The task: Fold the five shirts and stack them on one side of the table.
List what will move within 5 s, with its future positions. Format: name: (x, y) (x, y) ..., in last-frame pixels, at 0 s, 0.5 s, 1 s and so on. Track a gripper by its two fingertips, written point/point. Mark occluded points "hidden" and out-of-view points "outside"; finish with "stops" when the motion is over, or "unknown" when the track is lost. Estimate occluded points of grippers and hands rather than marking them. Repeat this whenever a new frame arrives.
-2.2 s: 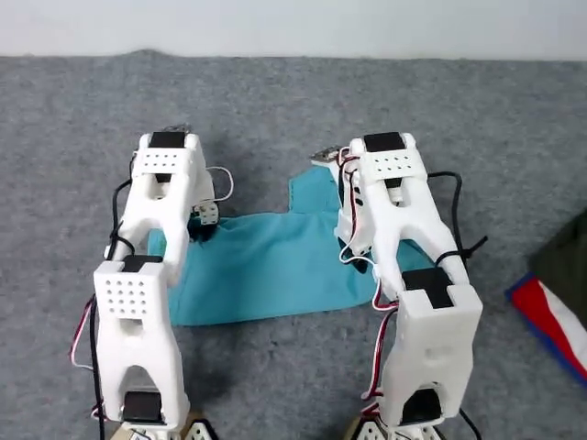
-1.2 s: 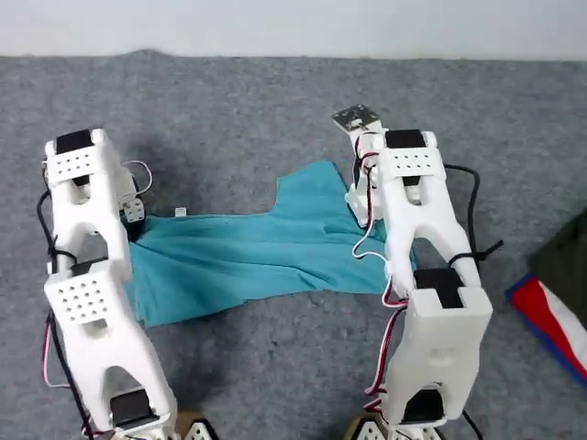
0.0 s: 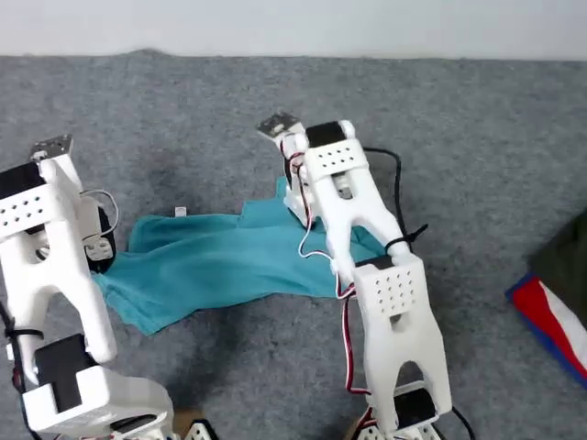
teal shirt: (247, 257) (247, 258) (247, 258) (247, 258) (249, 256) (262, 250) (282, 241) stops
left gripper: (91, 273)/(99, 273) (86, 283)/(103, 285) (87, 285)/(105, 288) (87, 287)/(107, 290) (87, 288)/(108, 292) (87, 288)/(108, 292) (87, 288)/(108, 292) (87, 288)/(108, 292) (115, 325)/(138, 325) (131, 326)/(151, 325) (141, 315)/(158, 314)
right gripper: (314, 231)/(321, 227) (312, 221)/(324, 214) (313, 219)/(323, 214) (314, 217)/(322, 213) (317, 210)/(324, 206) (334, 190)/(341, 186) (366, 190)/(374, 187) (377, 193)/(386, 188) (384, 188)/(404, 177) (382, 227)/(403, 217) (377, 279)/(395, 271)

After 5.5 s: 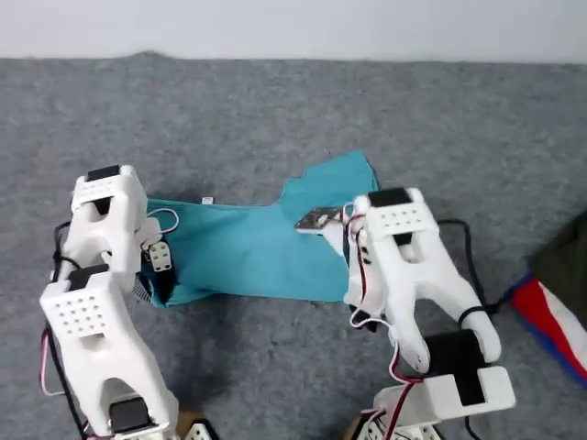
teal shirt: (284, 241) (284, 242) (283, 244) (279, 249) (259, 270) (247, 282) stops
left gripper: (152, 304)/(165, 303) (150, 305)/(161, 304) (147, 305)/(157, 305) (139, 308)/(148, 308) (110, 319)/(120, 320) (88, 327)/(107, 324) (79, 333)/(107, 327) (72, 342)/(100, 334) (70, 346)/(97, 337) (71, 346)/(98, 338) (74, 348)/(100, 341)
right gripper: (372, 331)/(387, 324) (373, 324)/(385, 319) (373, 318)/(383, 313) (377, 314)/(386, 310) (393, 321)/(409, 316) (400, 298)/(424, 291) (379, 262)/(406, 253) (349, 246)/(375, 234) (337, 244)/(361, 232) (339, 249)/(357, 240) (344, 247)/(351, 244)

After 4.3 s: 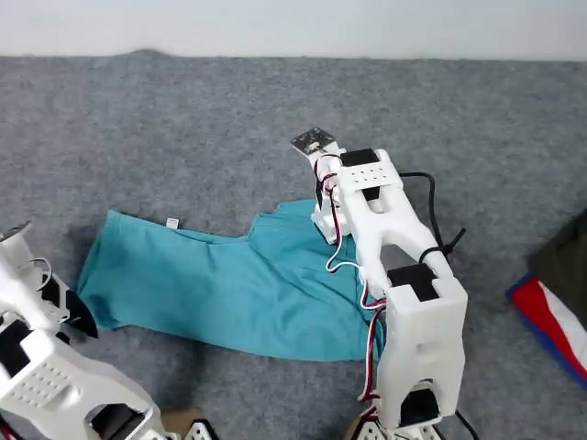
teal shirt: (246, 281) (246, 281) (255, 275) (267, 270) (271, 269) (271, 269) (271, 269) (273, 266) (300, 249) (308, 246) (309, 246)
left gripper: (70, 346)/(97, 337) (73, 348)/(99, 340) (82, 354)/(106, 348) (85, 357)/(109, 352) (85, 357)/(109, 352) (85, 357)/(109, 352) (85, 357)/(109, 352) (85, 357)/(109, 352) (86, 357)/(109, 353) (102, 362)/(113, 361) (107, 354)/(125, 354)
right gripper: (338, 249)/(360, 238) (342, 248)/(353, 242) (359, 238)/(366, 234) (368, 232)/(378, 227) (357, 230)/(375, 220) (348, 239)/(370, 228) (352, 239)/(362, 234) (363, 226)/(371, 223) (388, 201)/(395, 197) (400, 204)/(411, 201) (406, 207)/(430, 202)

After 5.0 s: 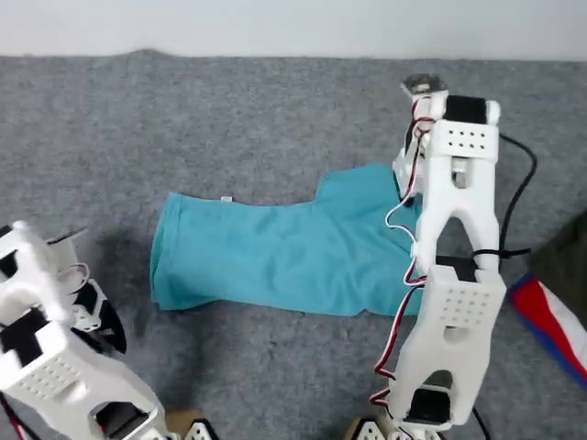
teal shirt: (308, 246) (313, 246) (318, 247) (320, 249) (319, 250) (319, 250) (319, 250) (319, 251) (318, 251) (306, 262) (304, 266)
left gripper: (106, 355)/(125, 354) (114, 350)/(134, 350) (121, 346)/(142, 346) (128, 340)/(150, 341) (128, 345)/(152, 347) stops
right gripper: (405, 205)/(429, 200) (420, 233)/(438, 230) (435, 260)/(446, 260) (438, 281)/(453, 283) (416, 241)/(440, 238) (395, 207)/(420, 200) (389, 202)/(408, 196) (386, 203)/(400, 198) (383, 203)/(391, 201) (379, 267)/(386, 263) (371, 298)/(380, 294)

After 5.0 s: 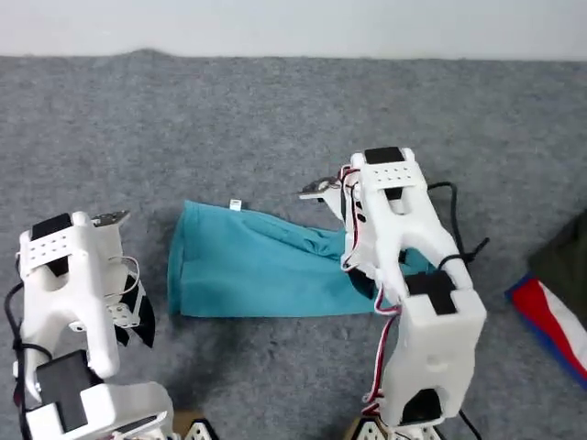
teal shirt: (304, 266) (306, 266) (306, 266) (306, 266) (306, 267) (306, 267) (307, 267) (297, 258) (336, 253) (370, 258) (382, 265)
left gripper: (127, 346)/(152, 348) (126, 346)/(151, 348) (126, 346)/(152, 348) (126, 346)/(152, 347) (127, 340)/(153, 341) (158, 292)/(207, 288) (181, 290)/(211, 291) (173, 245)/(184, 245) (281, 228)/(288, 230) (372, 274)/(378, 280) (382, 272)/(396, 282)
right gripper: (371, 298)/(380, 294) (374, 261)/(394, 253) (363, 267)/(382, 258) (351, 272)/(370, 263) (341, 292)/(360, 282) (397, 246)/(421, 234) (423, 287)/(445, 279) (451, 328)/(469, 324) (465, 344)/(482, 340) (488, 355)/(506, 351) (499, 354)/(516, 350)

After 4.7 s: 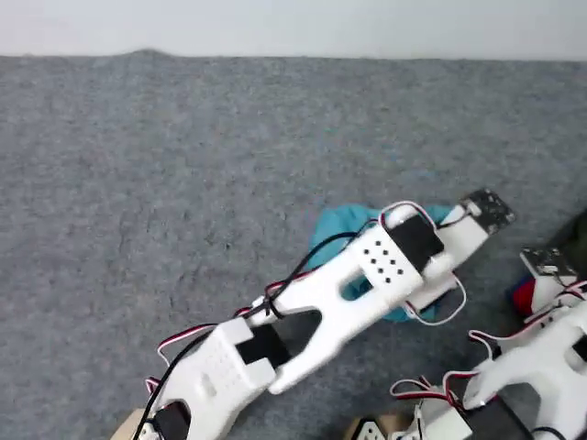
teal shirt: (382, 261) (382, 267) (381, 269) (381, 269) (381, 269) (382, 270) (384, 273) (371, 270) (341, 262) (334, 259) (328, 257)
left gripper: (405, 299)/(410, 305) (368, 254)/(387, 267) (330, 244)/(357, 259) (291, 257)/(323, 273) (252, 269)/(288, 287) (251, 274)/(283, 289) (278, 266)/(307, 283) (304, 257)/(330, 273) (279, 250)/(288, 255) (272, 247)/(283, 251) (222, 197)/(261, 205)
right gripper: (499, 359)/(516, 356) (499, 350)/(516, 347) (474, 334)/(492, 329) (432, 312)/(451, 305) (391, 291)/(411, 281) (431, 274)/(451, 269) (460, 276)/(478, 274) (461, 278)/(481, 275) (442, 285)/(462, 280) (382, 285)/(403, 276) (369, 286)/(389, 277)

